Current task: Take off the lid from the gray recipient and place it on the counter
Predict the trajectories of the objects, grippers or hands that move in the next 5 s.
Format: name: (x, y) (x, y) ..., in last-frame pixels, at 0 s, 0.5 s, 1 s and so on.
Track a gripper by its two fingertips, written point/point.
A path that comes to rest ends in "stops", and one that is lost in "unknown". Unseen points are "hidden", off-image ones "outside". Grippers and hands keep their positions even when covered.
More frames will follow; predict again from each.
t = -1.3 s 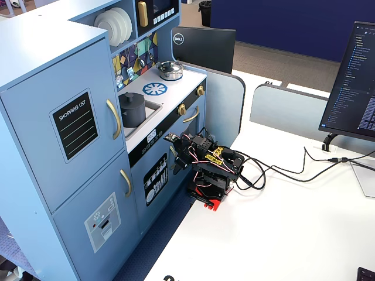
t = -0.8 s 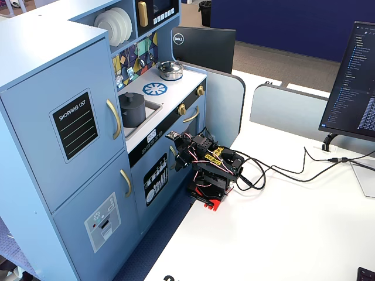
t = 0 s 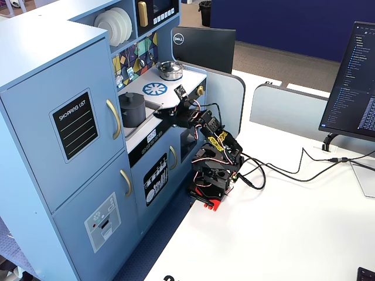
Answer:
gray round lid: (131, 100) (131, 100) (131, 100) (132, 97) (137, 91) (141, 85) (155, 87) (166, 90) (166, 95) stops
black robot gripper: (153, 114)/(154, 111) (143, 109)/(143, 104) (132, 104)/(132, 98) (128, 98)/(128, 92) (132, 91)/(133, 86) (137, 84)/(138, 81) (151, 85)/(152, 83) (162, 88)/(164, 86) (161, 94)/(166, 91) (156, 98)/(165, 95) (161, 124)/(166, 121)

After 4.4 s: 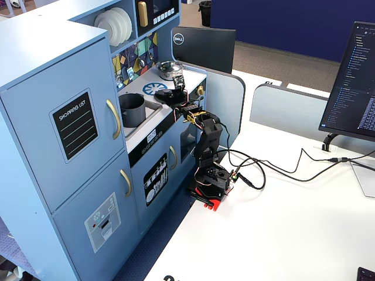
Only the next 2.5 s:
black robot gripper: (155, 93)/(165, 90) (160, 119)/(166, 116) (165, 145)/(168, 142) (171, 167)/(170, 165) (176, 175)/(174, 173) (175, 175)/(173, 174)

